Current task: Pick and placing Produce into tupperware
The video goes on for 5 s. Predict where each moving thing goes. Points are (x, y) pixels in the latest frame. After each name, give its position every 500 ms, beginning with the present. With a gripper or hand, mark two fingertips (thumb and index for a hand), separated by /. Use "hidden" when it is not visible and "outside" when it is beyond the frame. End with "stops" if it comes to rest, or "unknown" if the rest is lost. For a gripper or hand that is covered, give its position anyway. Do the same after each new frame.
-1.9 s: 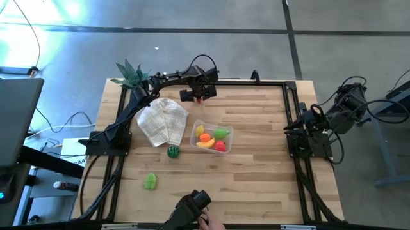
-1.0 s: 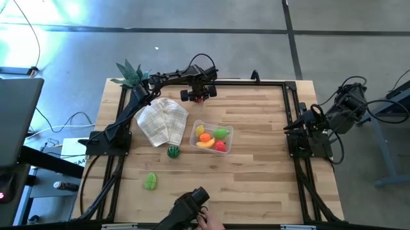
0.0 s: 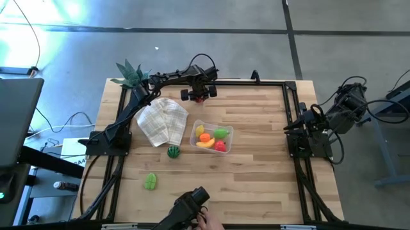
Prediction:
small dark red fruit: (199, 100) (199, 99) (203, 93) hidden hidden hidden hidden hidden hidden hidden (217, 141)
human hand: (197, 216)/(202, 208) (198, 218)/(202, 210) (208, 226)/(211, 220) outside outside outside outside outside outside outside outside
robot's left gripper: (198, 101)/(203, 100) (198, 100)/(203, 100) (201, 94)/(206, 94) (207, 102)/(212, 102) (209, 122)/(214, 124) (209, 132)/(214, 134) (212, 137)/(217, 140) (211, 139)/(216, 141) (212, 140)/(217, 143) (213, 139)/(221, 144) (214, 134)/(222, 140)

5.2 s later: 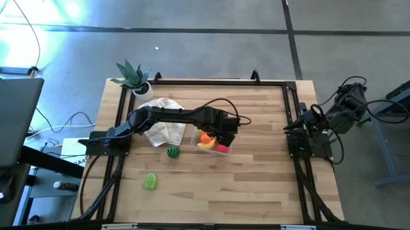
robot's left gripper: (212, 131)/(220, 136) (201, 141)/(205, 145) (201, 138)/(205, 140) (184, 137)/(188, 137) (163, 139)/(167, 139) (168, 144)/(175, 144) (166, 144)/(182, 146) (167, 150)/(182, 152) (167, 154)/(182, 155) stops

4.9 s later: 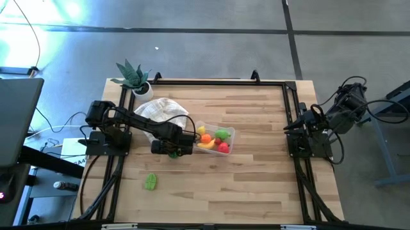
striped toy watermelon: (174, 151) (174, 151) (174, 151) (176, 147) hidden hidden (209, 139) (209, 142) stops
robot's left gripper: (168, 154)/(181, 154) (168, 153)/(181, 154) (169, 154)/(181, 154) (171, 148)/(183, 149) (189, 131)/(201, 131) (203, 134)/(215, 135) (206, 138)/(218, 140) (206, 142)/(218, 144) stops

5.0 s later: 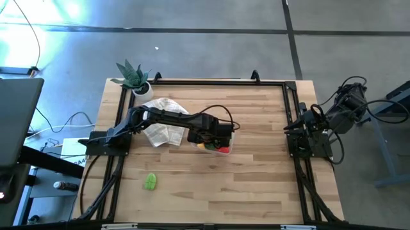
robot's left gripper: (204, 142)/(218, 144) (204, 142)/(218, 144) (204, 136)/(220, 140) (193, 135)/(211, 138) (161, 153)/(179, 152) (143, 168)/(160, 167) (140, 172)/(156, 174) (144, 178)/(159, 181) (143, 179)/(158, 182) (143, 180)/(158, 183) (145, 183)/(159, 186)

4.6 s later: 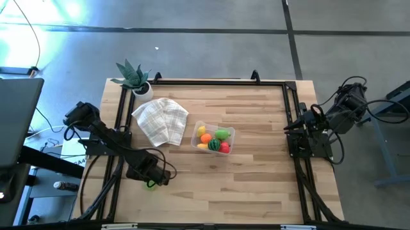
light green toy lettuce: (151, 181) (151, 181) (151, 181) (151, 181) (151, 181) (151, 181) hidden hidden hidden hidden (204, 138)
robot's left gripper: (145, 181)/(159, 184) (146, 183)/(160, 187) (144, 183)/(157, 187) (146, 185)/(154, 187) (146, 184)/(155, 187) (147, 183)/(156, 185) (148, 178)/(157, 180) (159, 160)/(169, 162) (178, 142)/(187, 144) (191, 141)/(200, 143) (200, 139)/(209, 141)

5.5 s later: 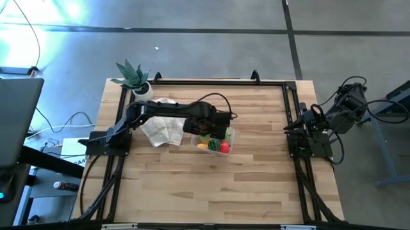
robot's left gripper: (201, 135)/(210, 137) (200, 131)/(209, 134) (201, 134)/(205, 135) (200, 133)/(206, 135) (202, 134)/(207, 136) (205, 129)/(210, 132) (207, 141)/(207, 143) (220, 149)/(220, 150) (223, 172)/(222, 173) (197, 173)/(196, 174) (166, 156)/(165, 157)

